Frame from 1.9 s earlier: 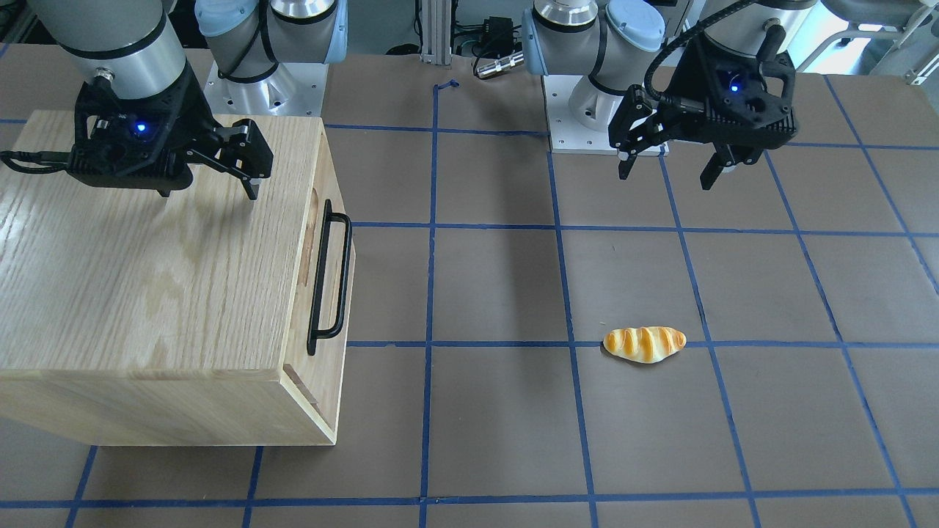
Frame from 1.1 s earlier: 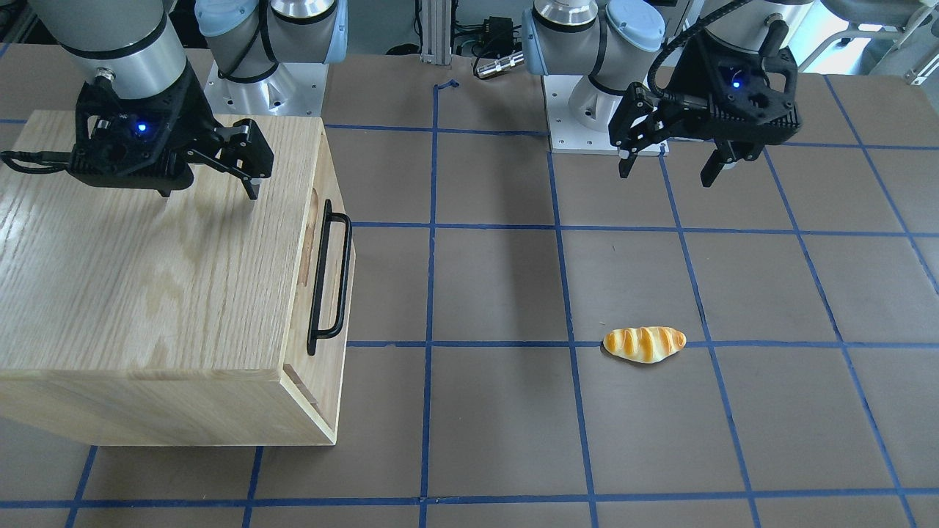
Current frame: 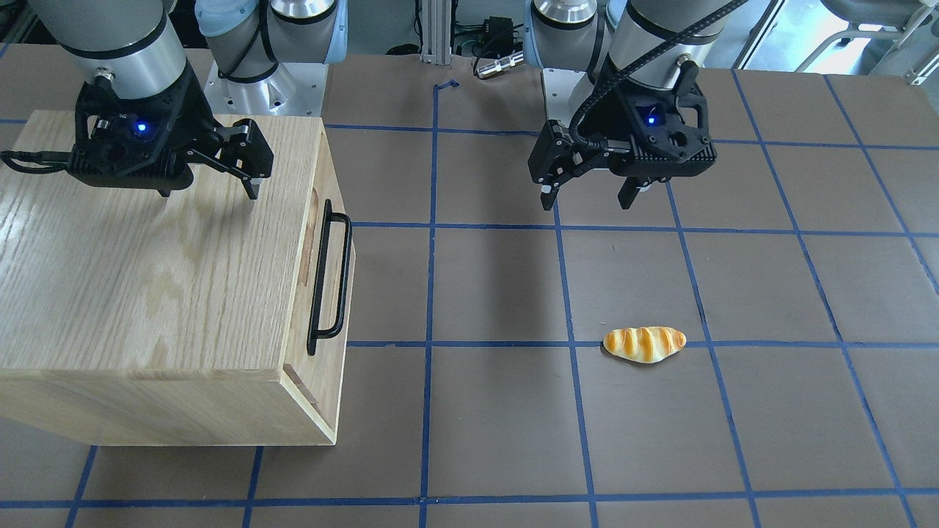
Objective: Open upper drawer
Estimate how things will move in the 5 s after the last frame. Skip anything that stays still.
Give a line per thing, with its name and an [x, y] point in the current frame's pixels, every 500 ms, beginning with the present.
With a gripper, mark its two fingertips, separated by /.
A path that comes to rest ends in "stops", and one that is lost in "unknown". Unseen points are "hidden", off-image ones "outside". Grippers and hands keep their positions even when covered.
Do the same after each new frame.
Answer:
robot's left gripper: [622, 199]/[550, 205] [551, 222]/[484, 235] [454, 242]/[394, 266] [409, 249]/[351, 274] [397, 254]/[339, 278] [396, 257]/[339, 281] [397, 260]/[339, 281] [404, 265]/[340, 276] [414, 269]/[349, 276] [405, 265]/[340, 271] [403, 269]/[340, 277]

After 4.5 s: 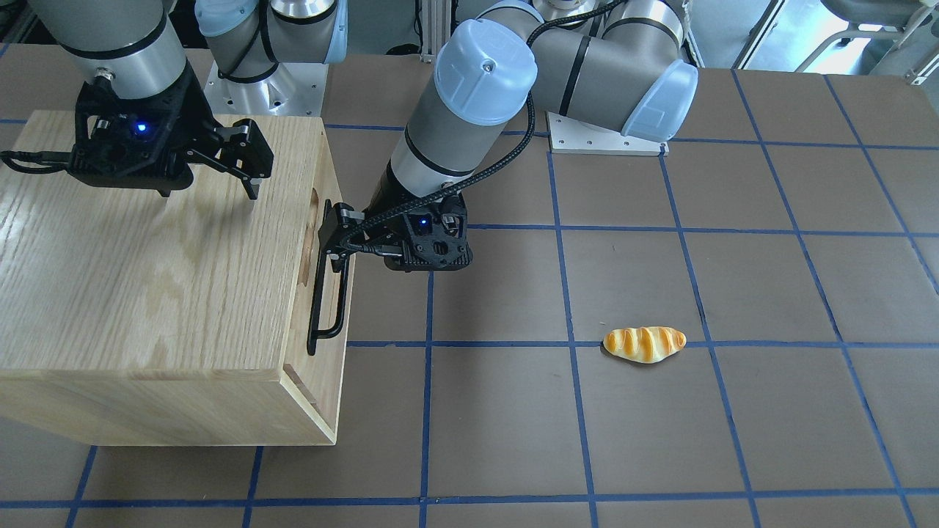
wooden upper drawer with black handle: [208, 268] [211, 268] [213, 268] [218, 268] [229, 268] [252, 268] [276, 268] [296, 268] [303, 268] [314, 268] [324, 268]
robot's left gripper: [405, 265]/[340, 271] [403, 269]/[340, 277] [405, 271]/[341, 275] [414, 276]/[349, 273] [424, 281]/[358, 273] [451, 287]/[387, 278] [468, 292]/[403, 284] [489, 294]/[426, 287] [493, 291]/[430, 284] [502, 291]/[440, 281] [514, 289]/[451, 279]

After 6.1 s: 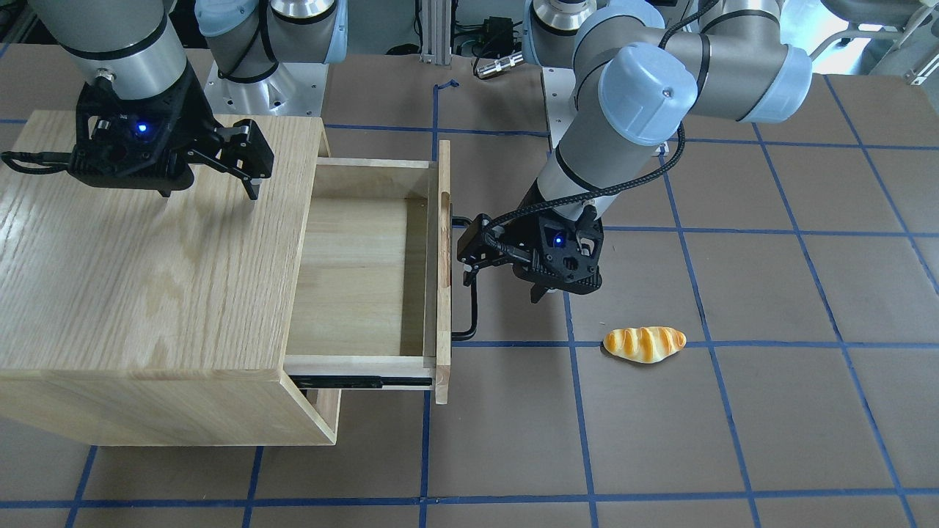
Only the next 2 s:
robot's left gripper: [536, 290]/[474, 278] [542, 289]/[480, 277] [577, 251]/[512, 243] [660, 208]/[588, 205] [695, 197]/[620, 195]

